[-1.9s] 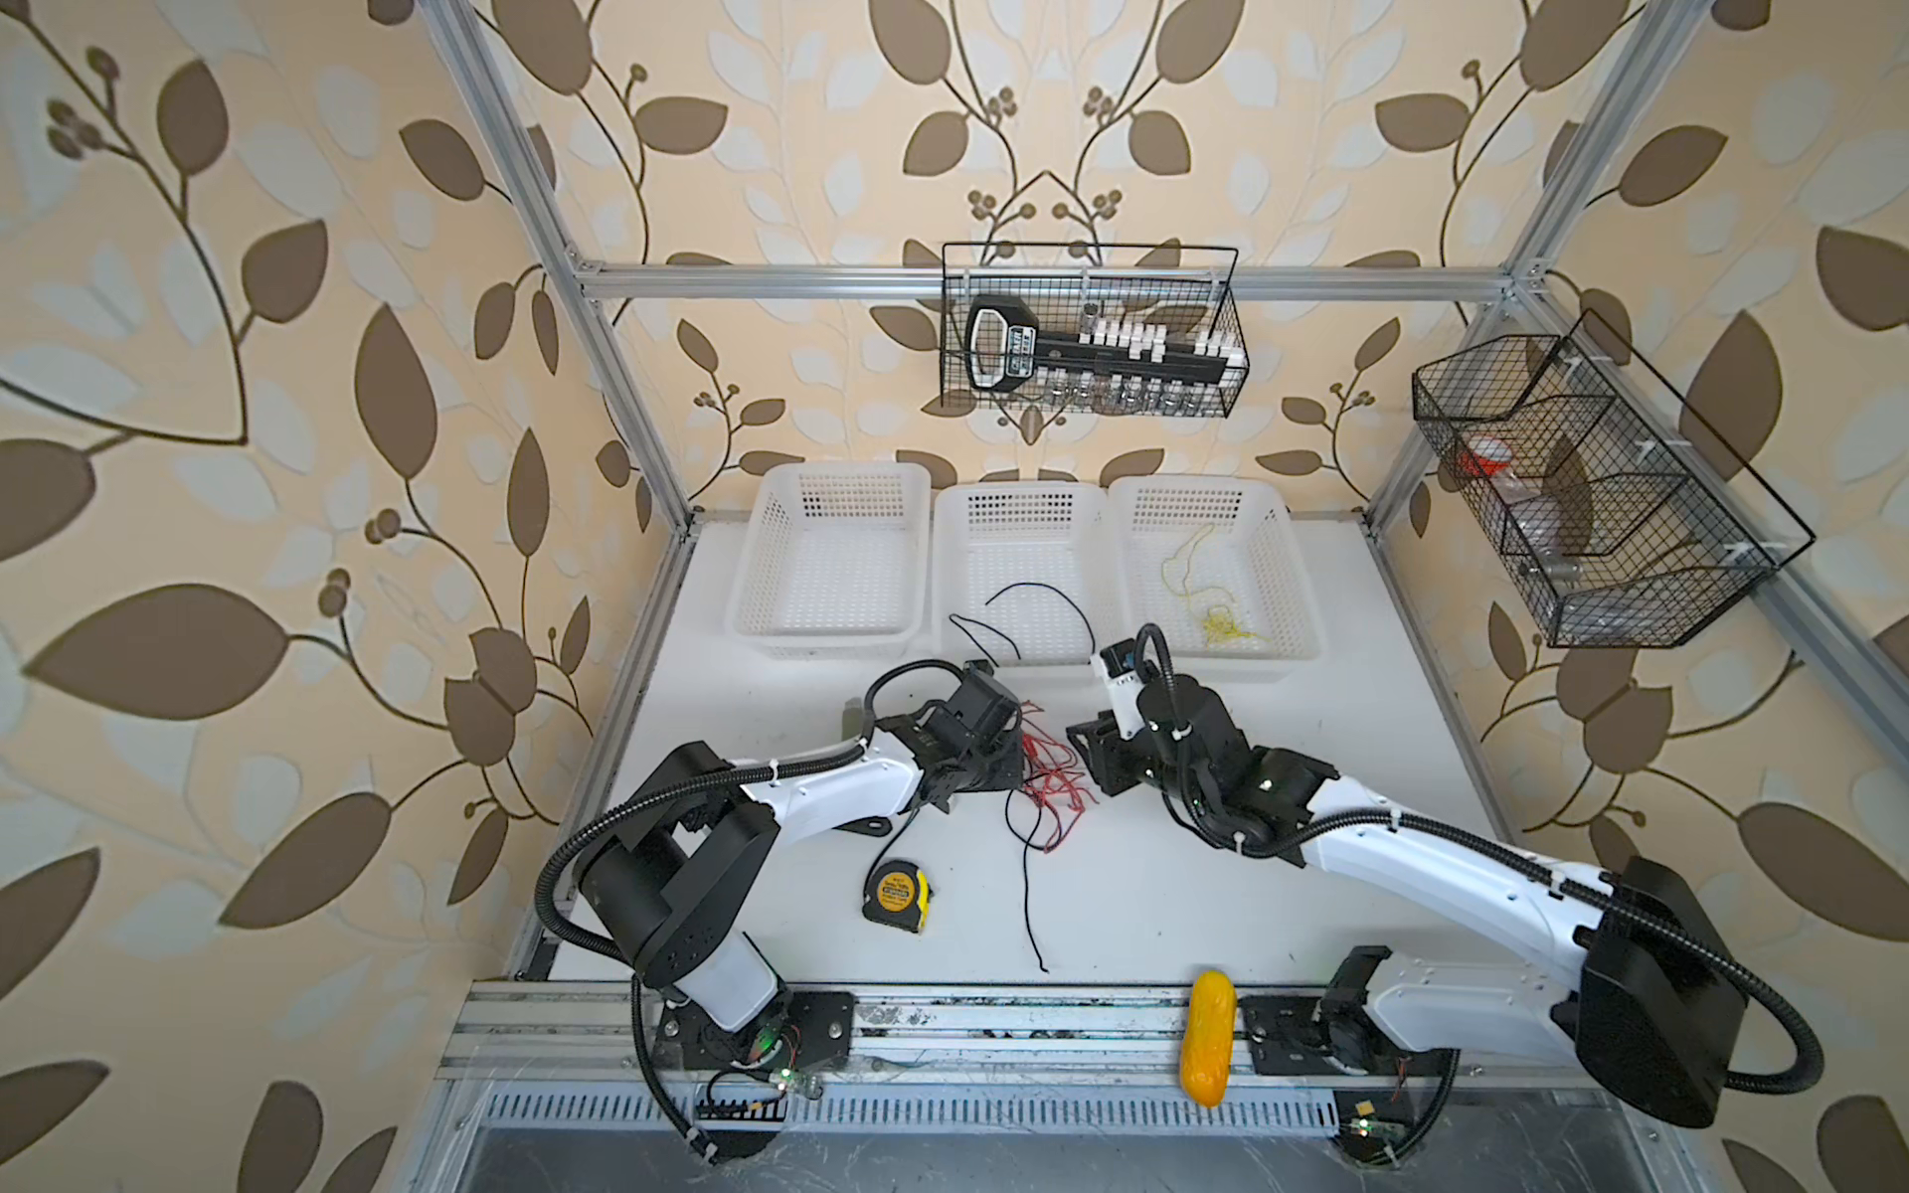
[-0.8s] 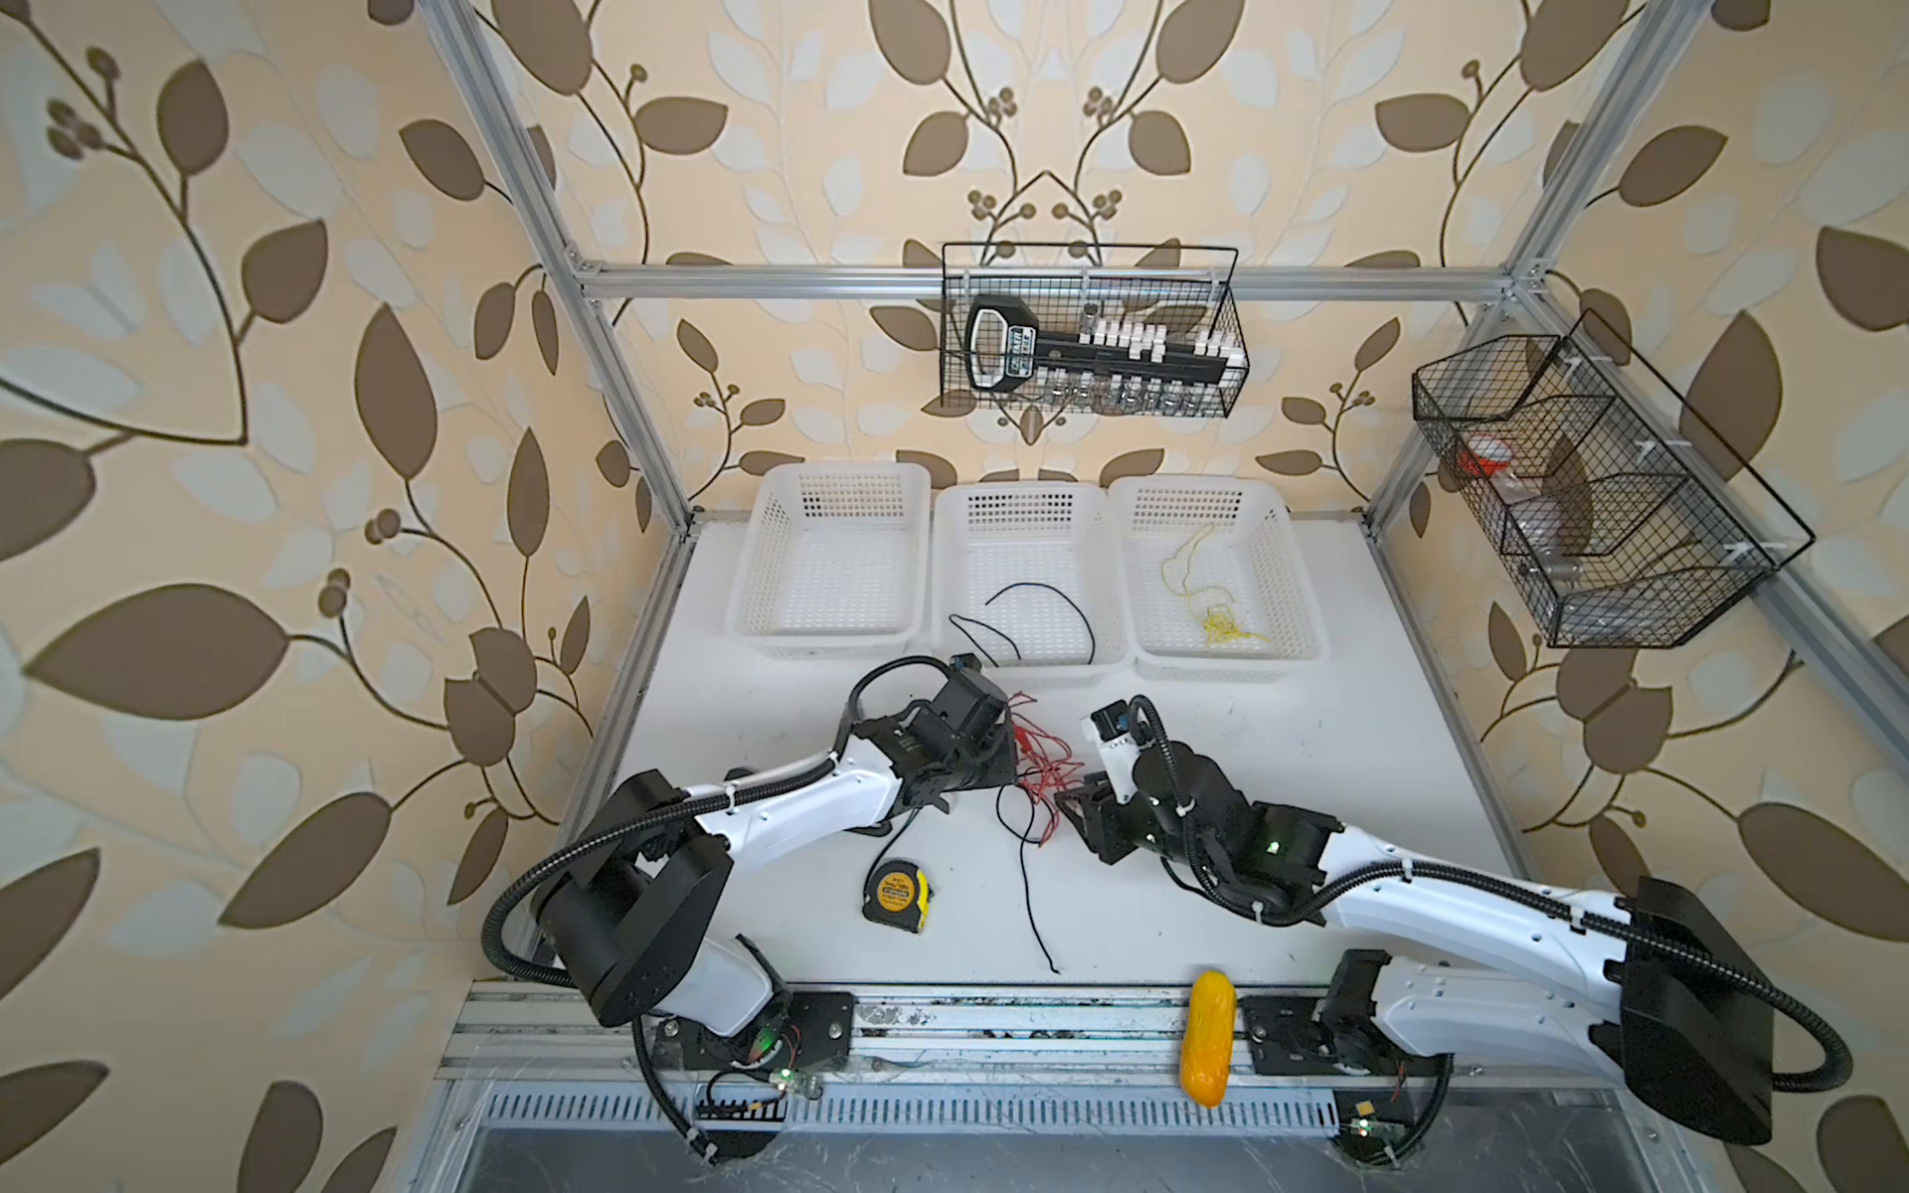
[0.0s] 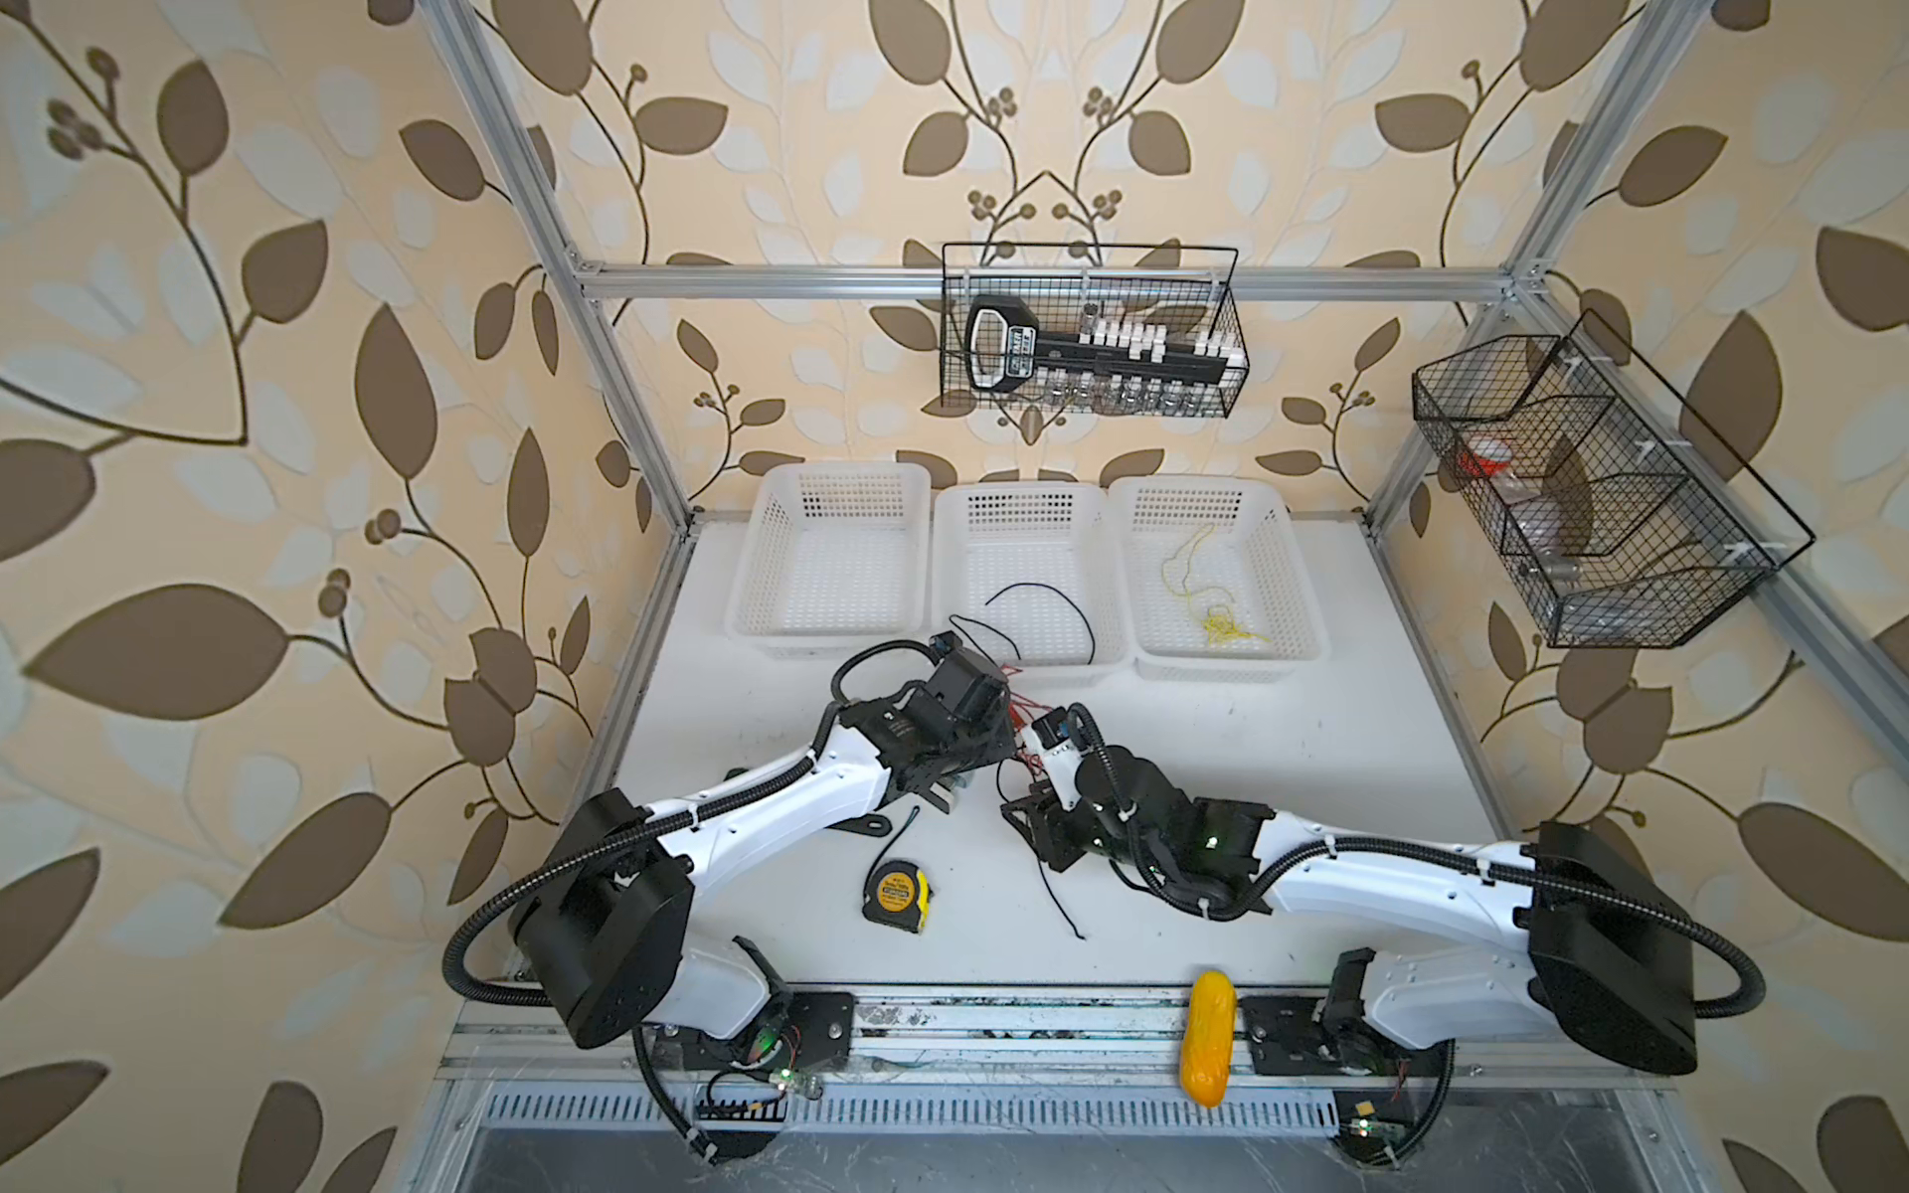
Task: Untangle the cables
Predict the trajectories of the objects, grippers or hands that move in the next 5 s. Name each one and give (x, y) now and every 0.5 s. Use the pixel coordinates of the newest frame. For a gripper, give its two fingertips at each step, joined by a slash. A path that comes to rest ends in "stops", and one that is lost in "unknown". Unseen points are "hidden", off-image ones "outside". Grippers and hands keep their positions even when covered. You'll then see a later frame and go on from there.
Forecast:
right gripper: (1002, 808)/(1035, 787) (993, 799)/(1026, 784) (990, 793)/(1020, 781) (1004, 814)/(1034, 802) (1000, 824)/(1030, 812) (1000, 833)/(1028, 820) (1018, 837)/(1044, 823) (1051, 818)/(1075, 806) (1056, 840)/(1079, 828) (1046, 843)/(1067, 831) (1082, 810)/(1091, 806)

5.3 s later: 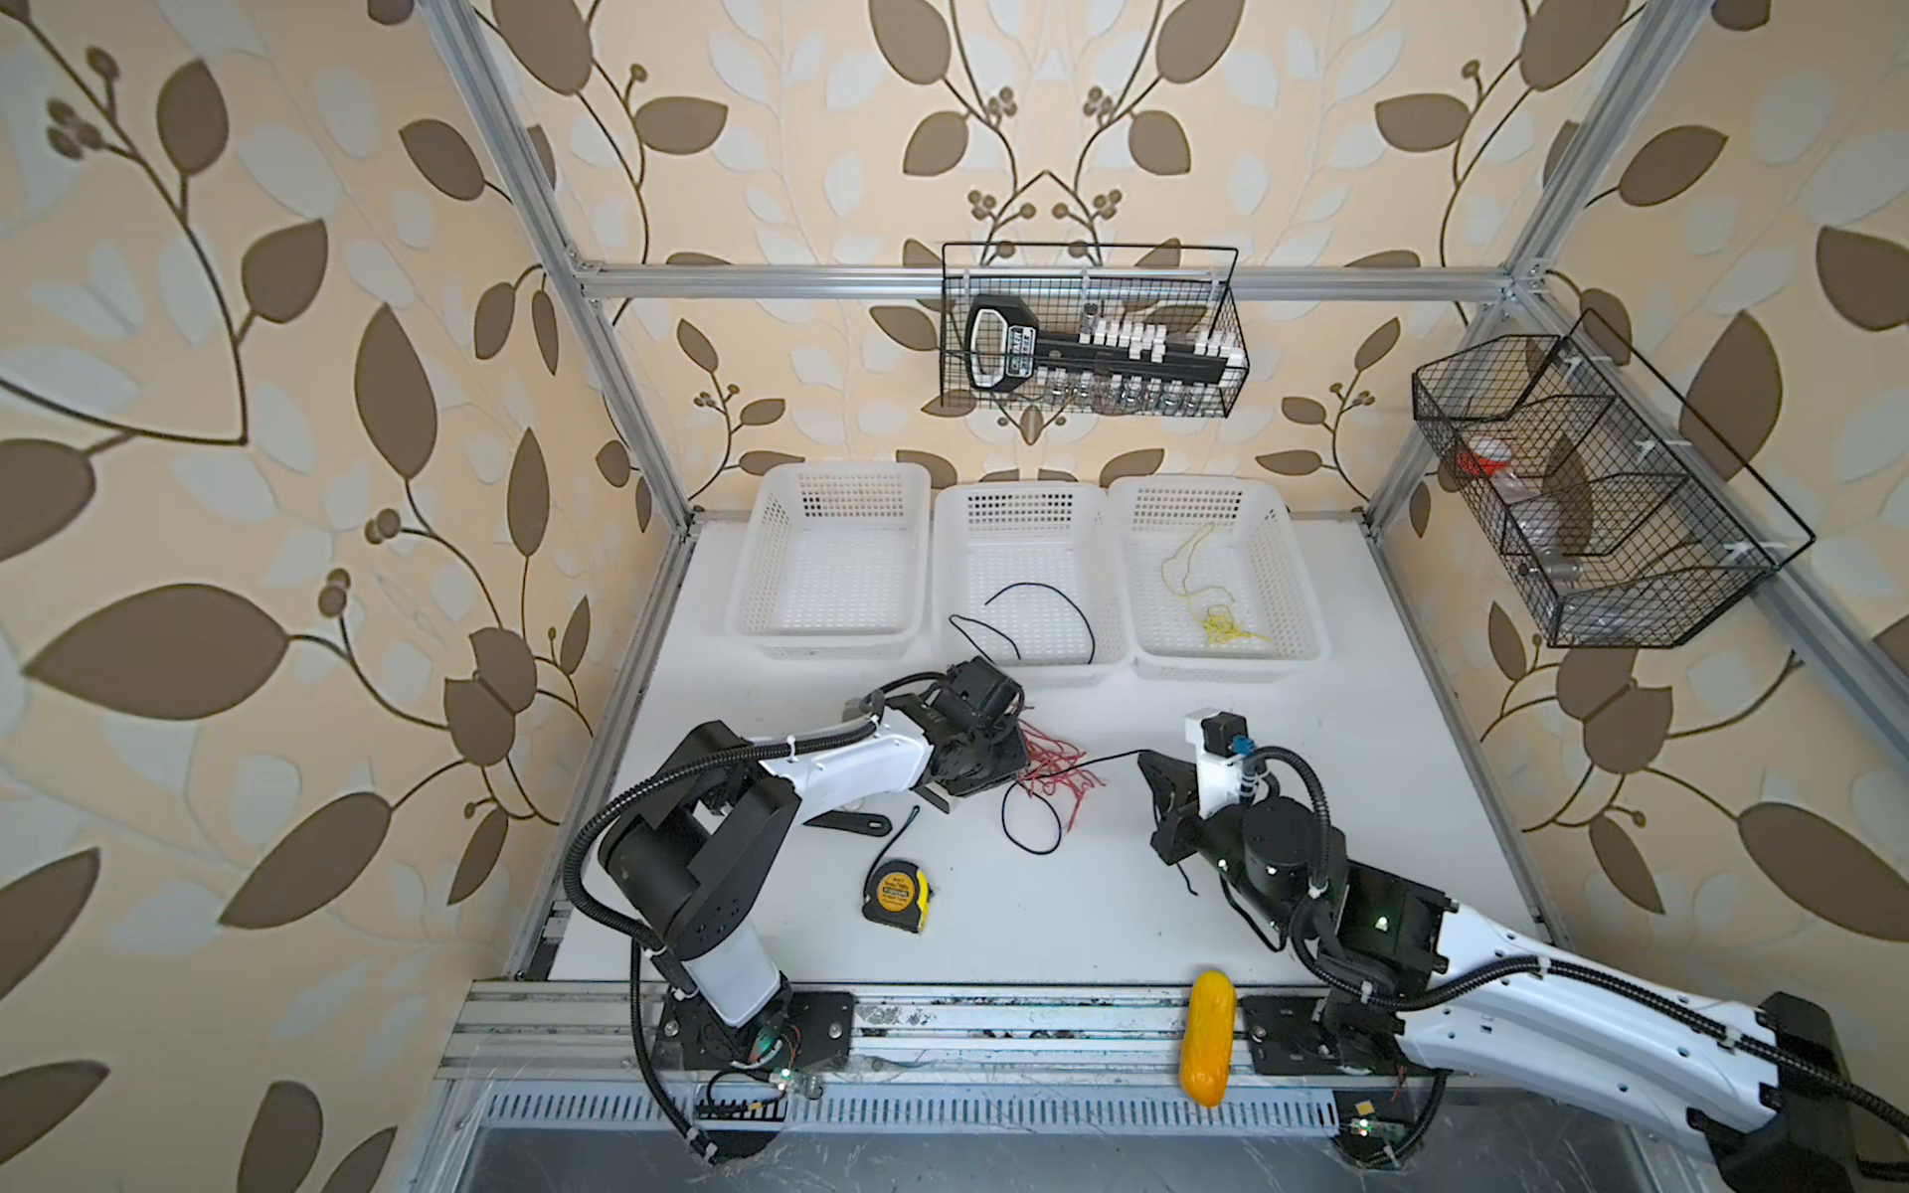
black cable: (1083, 796) (1096, 775) (1108, 753) (1109, 744) (1107, 741) (1101, 734) (1101, 731) (1098, 728) (1105, 705) (1100, 673) (1089, 664)
thin red cable: (1062, 781) (1057, 772) (1052, 764) (1046, 765) (1048, 765) (1050, 764) (1044, 766) (1036, 772) stops
left gripper: (1023, 755)/(1020, 767) (1018, 753)/(1014, 770) (1013, 752)/(1007, 774) (1019, 726)/(1013, 758) (1035, 727)/(1031, 770) (1074, 742)/(1062, 792) (1113, 757)/(1087, 807) (1107, 732)/(1080, 786) (1088, 707)/(1075, 740) (1079, 684)/(1072, 701) (1070, 681)/(1064, 693)
right gripper: (1139, 755)/(1148, 755) (1159, 721)/(1168, 720) (1178, 688)/(1187, 686) (1172, 675)/(1181, 672) (1164, 670)/(1173, 667) (1139, 668)/(1148, 665) (1128, 665)/(1137, 662) (1122, 668)/(1131, 665) (1119, 698)/(1147, 691) (1084, 723)/(1125, 704) (1066, 718)/(1100, 705)

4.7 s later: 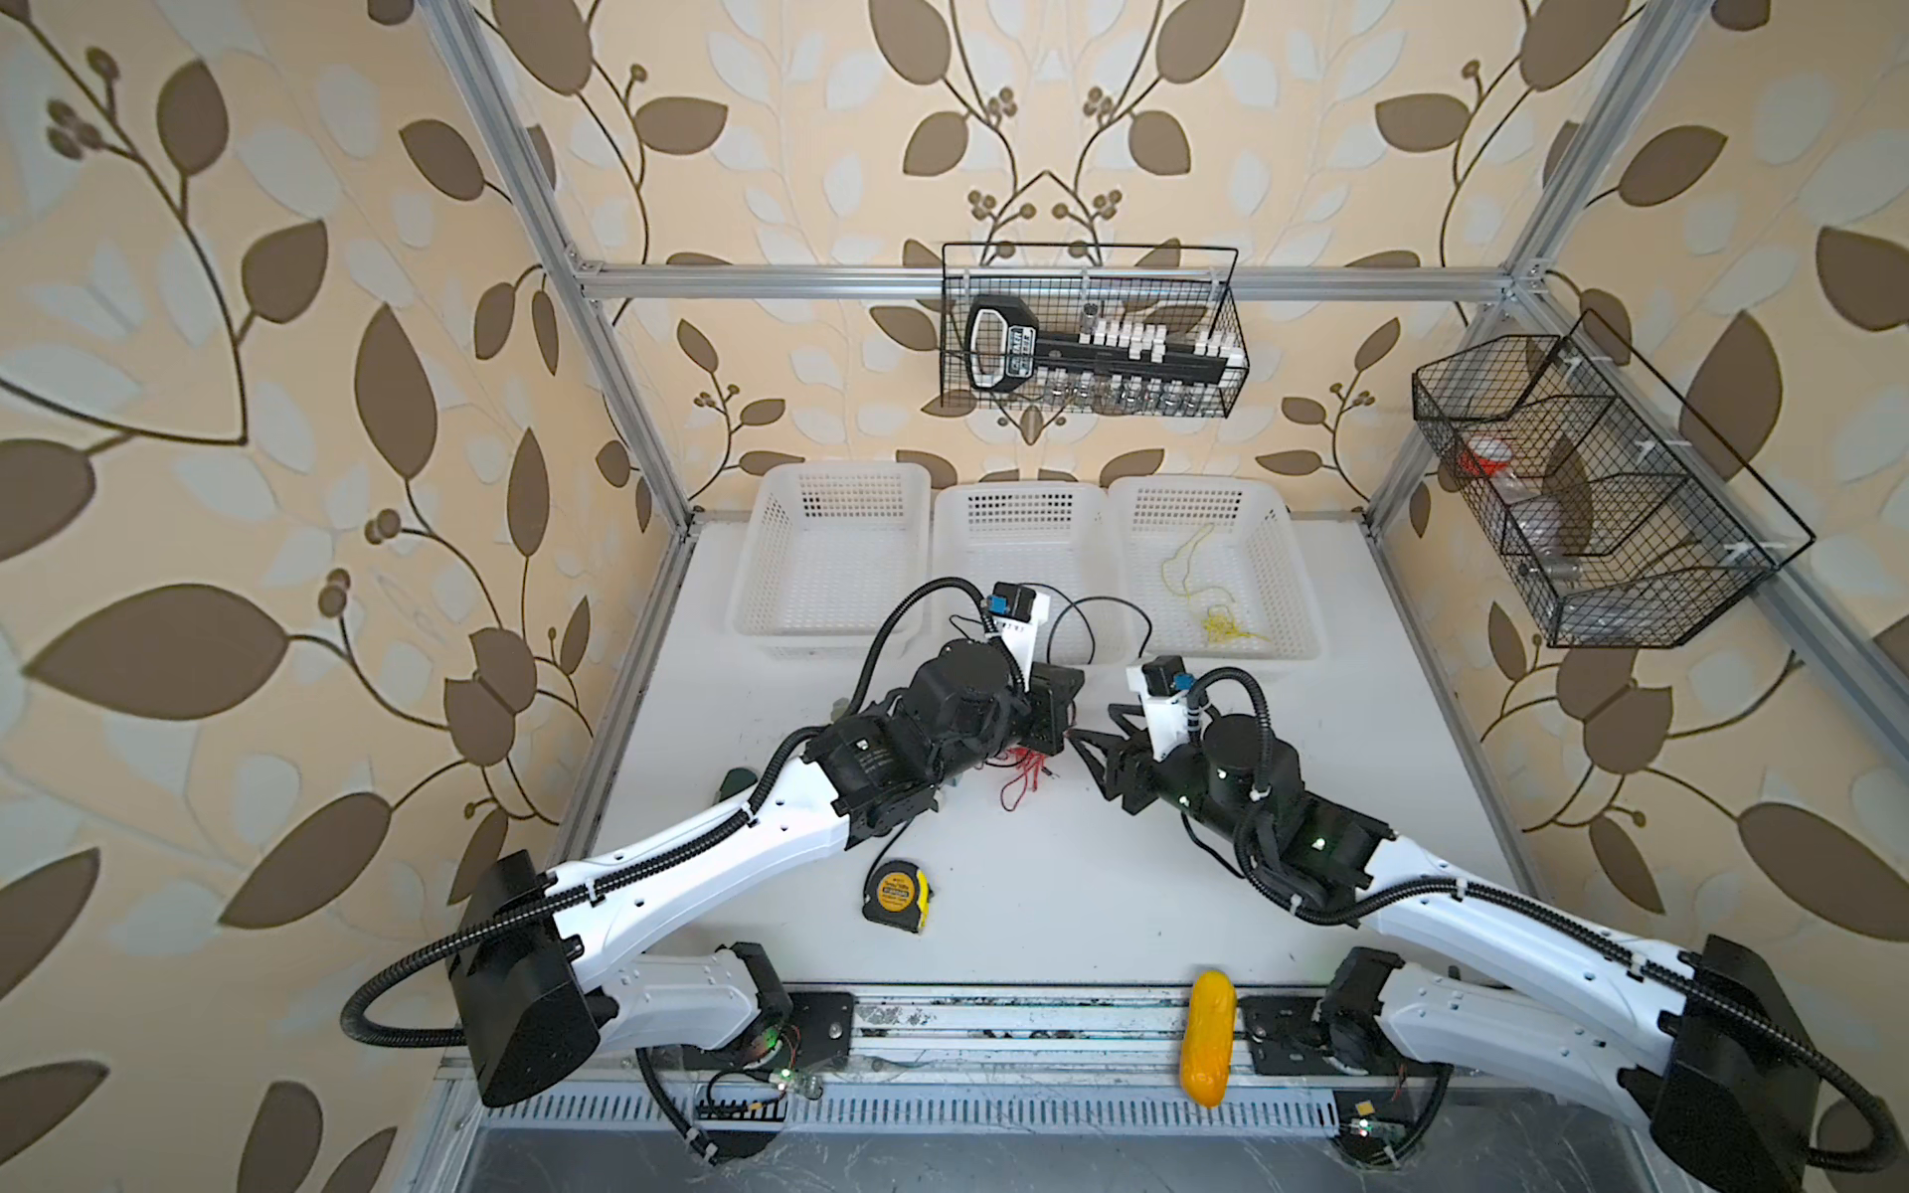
black cable: (1098, 662) (1086, 665) (1086, 660) (1083, 664) (1083, 665) (1111, 662) (1157, 640) (1164, 600) (1102, 577) (1079, 546) (1052, 601)
left gripper: (1077, 677)/(1071, 689) (1067, 685)/(1061, 699) (1050, 721)/(1042, 758) (1071, 733)/(1055, 779) (1079, 742)/(1062, 779) (1059, 744)/(1051, 767) (1036, 758)/(1030, 772) (1025, 775)/(1019, 787) (1019, 783)/(1013, 795) stops
right gripper: (1068, 731)/(1113, 707) (1067, 711)/(1096, 703) (1097, 690)/(1110, 686) (1094, 693)/(1103, 690) (1093, 696)/(1102, 693) (1128, 692)/(1137, 689) (1180, 663)/(1189, 660) (1185, 613)/(1194, 610) (1132, 568)/(1141, 565) (1104, 528)/(1113, 524) (1056, 593)/(1065, 587)

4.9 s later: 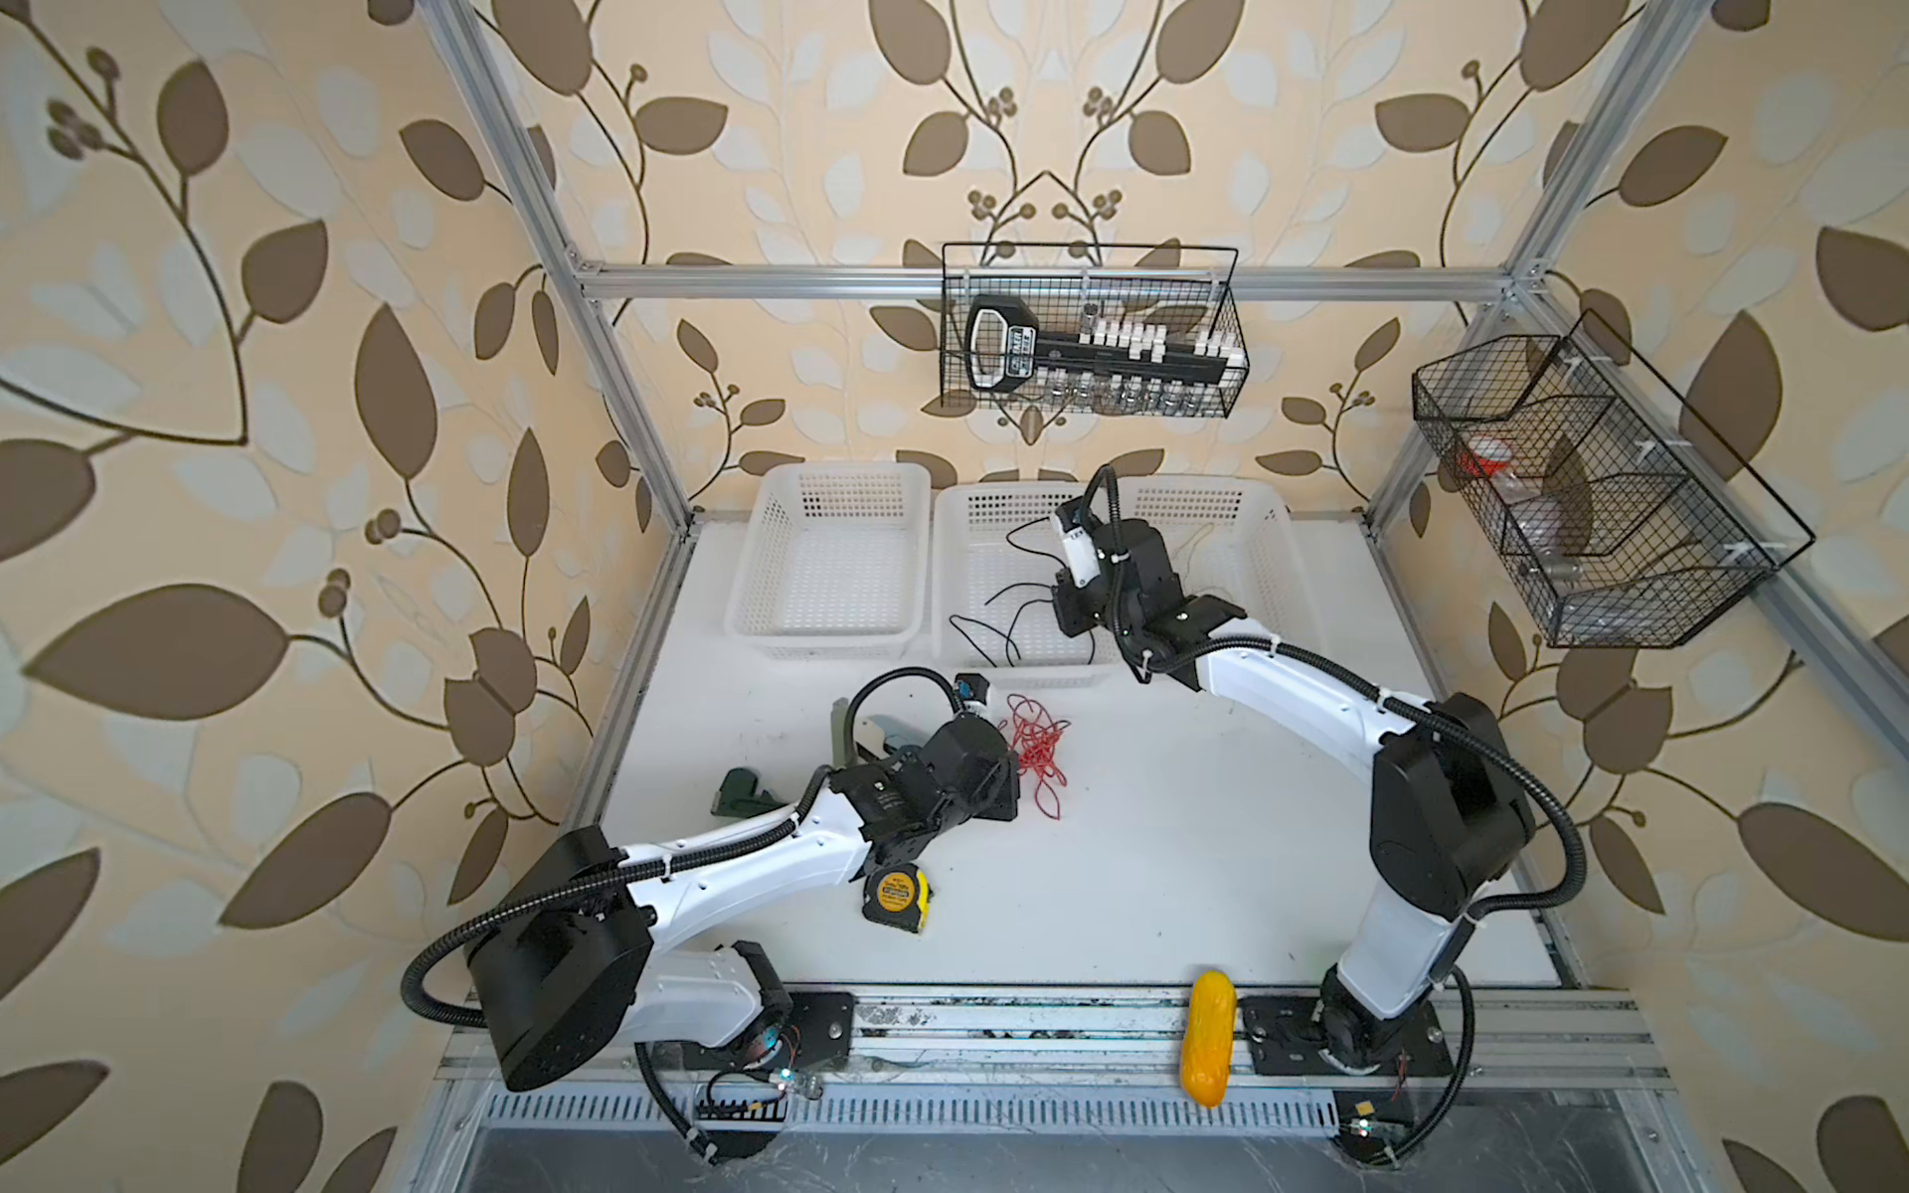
thin red cable: (1020, 743) (1020, 743) (1020, 743) (1020, 743) (1013, 743) (999, 740) (994, 737) (989, 751) (985, 762) stops
left gripper: (1014, 787)/(1008, 799) (1014, 787)/(1008, 799) (1014, 787)/(1008, 799) (1014, 787)/(1008, 799) (1012, 777)/(1006, 789) (1005, 775)/(999, 787) (1000, 768)/(994, 780) (1016, 716)/(1010, 728) (1044, 692)/(1038, 704) (1074, 686)/(1068, 698) (1077, 689)/(1071, 701)
right gripper: (1056, 588)/(1065, 582) (1056, 614)/(1065, 608) (1053, 608)/(1077, 596) (1083, 665)/(1110, 653) (1053, 727)/(1082, 713) (1020, 737)/(1050, 722) (1010, 724)/(1042, 709) (1027, 722)/(1060, 704) (1056, 727)/(1091, 706) (1059, 734)/(1095, 707) (1067, 706)/(1084, 693)

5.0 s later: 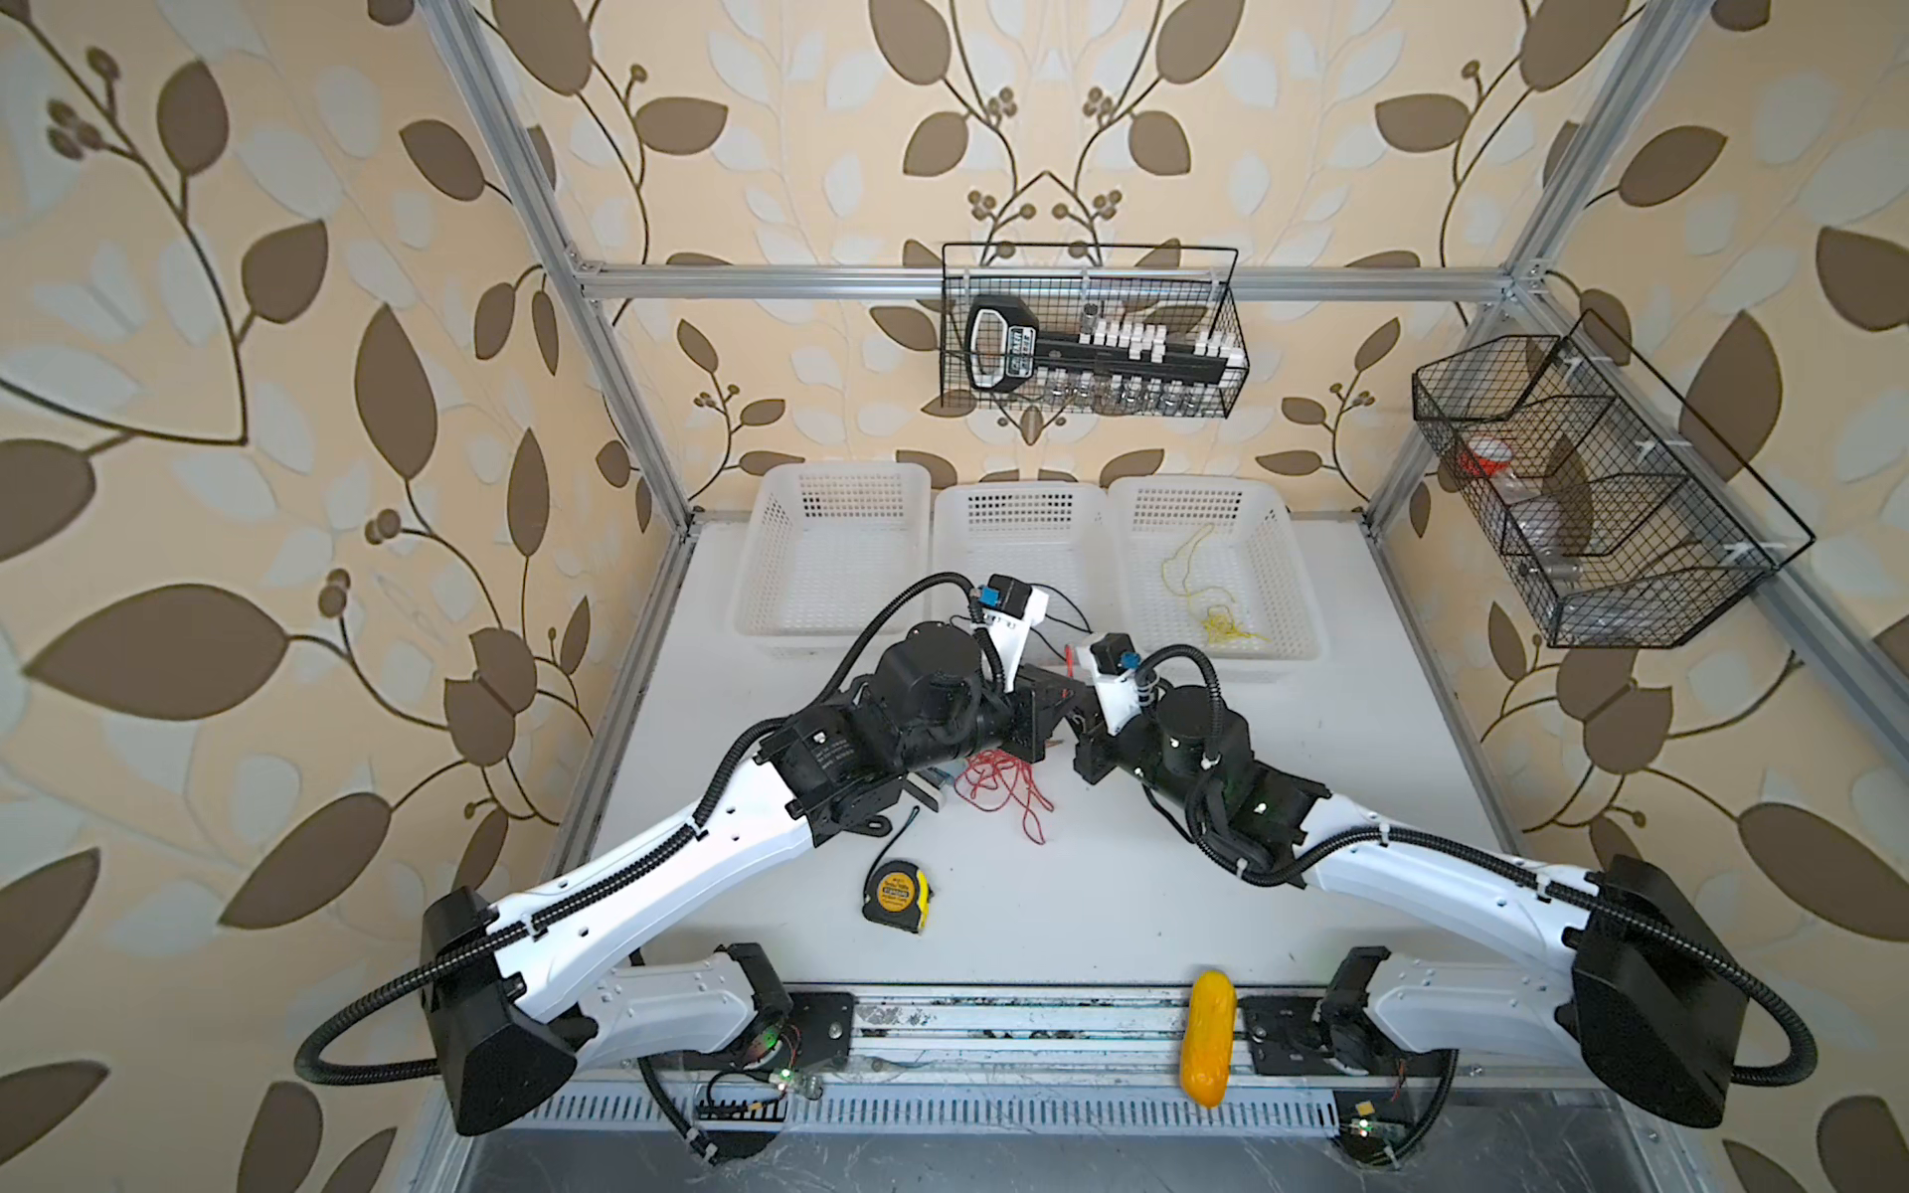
red cable with alligator clip: (1032, 734) (1104, 660) (1137, 649) (1134, 656) (1127, 659) (1125, 665) (1131, 666) (1207, 663) (1214, 653) (1192, 644) (1175, 647)
thin red cable: (1023, 793) (1075, 764) (1104, 768) (1108, 771) (1099, 771) (1088, 771) (1079, 774) (1063, 778) (1055, 783) (1065, 784) (1071, 784)
thin red cable: (990, 769) (1046, 740) (1079, 717) (1086, 708) (1087, 710) (1090, 714) (1083, 716) (1046, 720) (1028, 731) stops
left gripper: (1077, 689)/(1071, 701) (1061, 700)/(1044, 739) (1072, 712)/(1045, 764) (1096, 724)/(1066, 775) (1107, 723)/(1077, 774) (1106, 712)/(1080, 759) (1088, 702)/(1076, 735) (1033, 743)/(1029, 764) (1013, 760)/(1010, 782) (1045, 750)/(1029, 798) (1102, 727)/(1075, 778)
right gripper: (1068, 704)/(1083, 692) (1115, 592)/(1125, 587) (1131, 559)/(1139, 556) (1122, 567)/(1131, 564) (1115, 573)/(1124, 570) (1111, 579)/(1120, 575) (1128, 587)/(1137, 583) (1280, 574)/(1289, 571) (1286, 574)/(1295, 571) (1229, 579)/(1238, 576) (1194, 588)/(1202, 582)

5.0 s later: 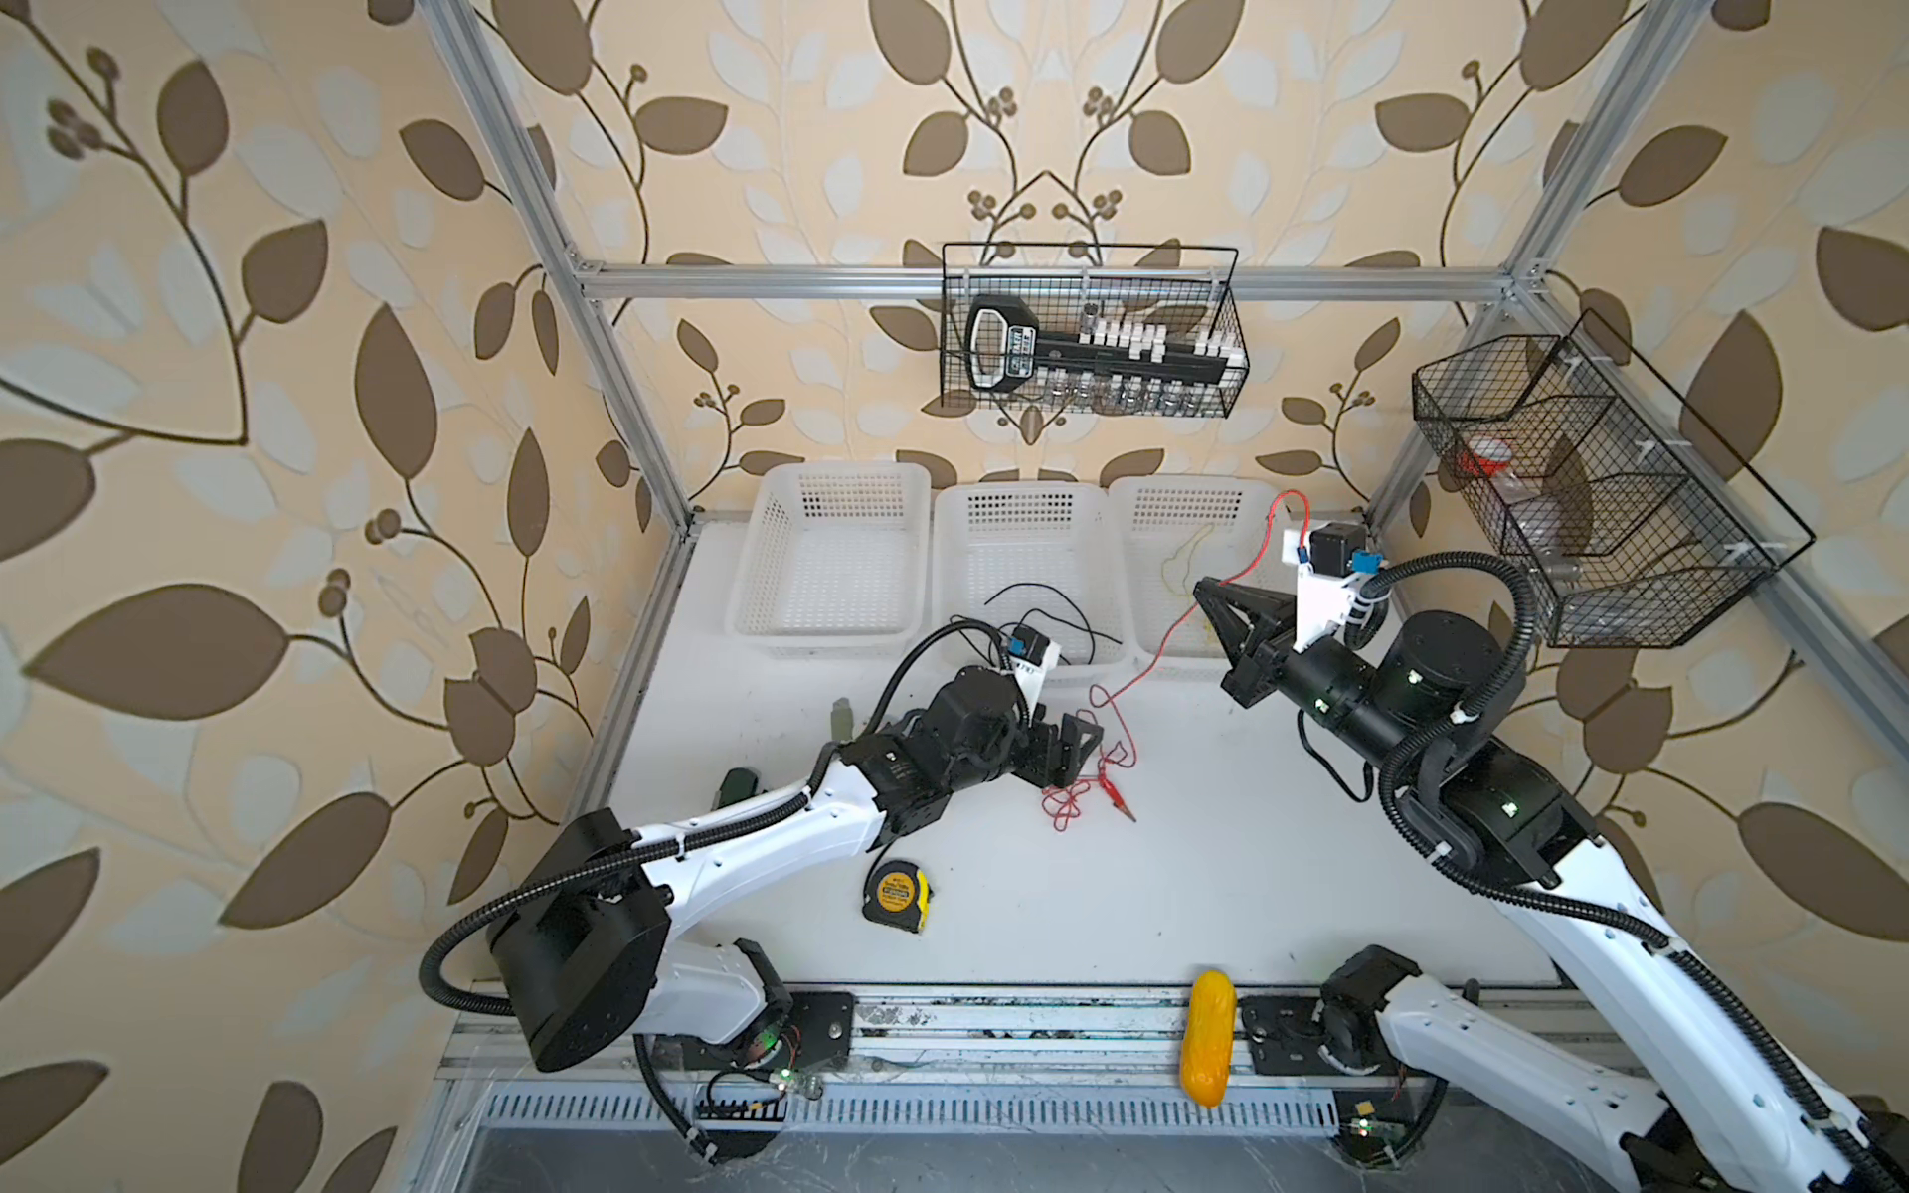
red cable with alligator clip: (1175, 647) (1179, 651) (1183, 655) (1187, 659) (1166, 692) (1148, 701) (1146, 690) (1104, 677) (998, 669) (899, 607) (855, 544)
thin red cable: (1026, 743) hidden hidden hidden hidden hidden (1008, 737) (999, 737) stops
left gripper: (1101, 728)/(1074, 778) (1113, 721)/(1089, 771) (1125, 714)/(1104, 765) (1136, 707)/(1118, 758) (1134, 689)/(1116, 740) (1136, 668)/(1122, 710) (1156, 664)/(1143, 684) (1133, 621)/(1123, 631) (1018, 558)/(1012, 568) (903, 475)/(898, 485) (841, 424)/(835, 433)
right gripper: (1193, 588)/(1202, 582) (1199, 592)/(1208, 586) (1205, 596)/(1214, 590) (1211, 599)/(1220, 594) (1184, 647)/(1193, 641) (1175, 689)/(1184, 683) (1175, 693)/(1184, 687) (1154, 702)/(1173, 694) (1131, 709)/(1161, 700) (1121, 715)/(1154, 706) (1110, 723)/(1142, 712)

